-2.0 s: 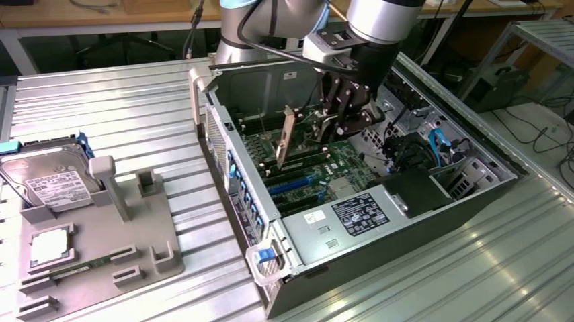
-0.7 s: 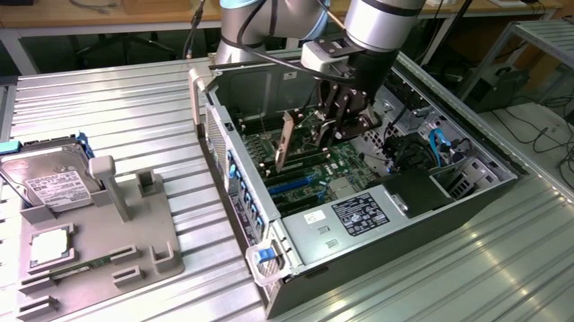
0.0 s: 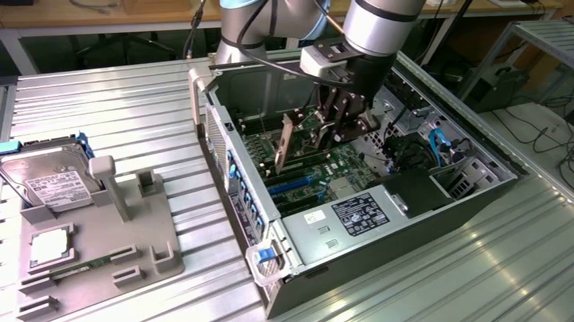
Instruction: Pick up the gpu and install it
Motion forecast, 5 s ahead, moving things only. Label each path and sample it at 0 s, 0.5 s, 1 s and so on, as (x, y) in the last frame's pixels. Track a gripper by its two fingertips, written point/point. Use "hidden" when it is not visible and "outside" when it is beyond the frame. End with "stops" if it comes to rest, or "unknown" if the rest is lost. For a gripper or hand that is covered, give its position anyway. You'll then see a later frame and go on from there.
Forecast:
graphics card with metal bracket: (326, 133) (324, 137) (323, 140) (321, 142) (318, 145) (316, 148) (314, 150) (311, 151) (308, 153) (306, 155) (302, 157)
gripper: (326, 138)/(332, 146) (325, 140)/(331, 148) (325, 143)/(331, 151) (323, 146)/(329, 154) (322, 149)/(327, 156) (320, 153)/(325, 160) (315, 156)/(320, 164) (309, 160)/(314, 167) (309, 161)/(314, 169) (308, 162)/(312, 170) (305, 164)/(309, 171)

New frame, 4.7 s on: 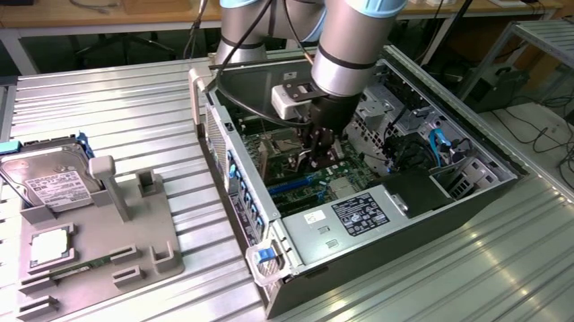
graphics card with metal bracket: (304, 156) (301, 158) (299, 161) (298, 163) (296, 165) (294, 167) (292, 169) stops
gripper: (307, 163)/(311, 170) (304, 164)/(308, 172) (303, 165)/(308, 173) (301, 167)/(305, 174) (299, 168)/(304, 176) (297, 171)/(302, 178) (295, 173)/(300, 181) stops

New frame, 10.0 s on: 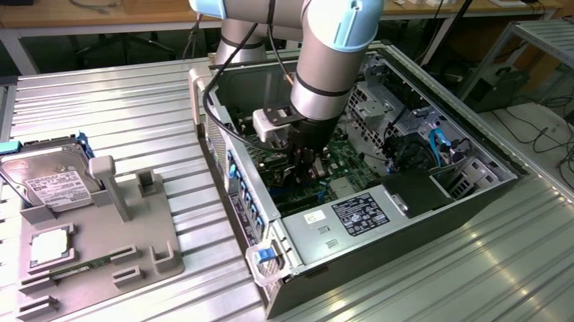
gripper: (291, 177)/(295, 185) (291, 177)/(295, 185) (291, 177)/(295, 185) (291, 177)/(295, 185) (290, 181)/(294, 188) (290, 181)/(294, 188) (291, 177)/(296, 186) (290, 173)/(298, 187) (292, 167)/(299, 181) (294, 159)/(302, 173) (296, 155)/(304, 169)

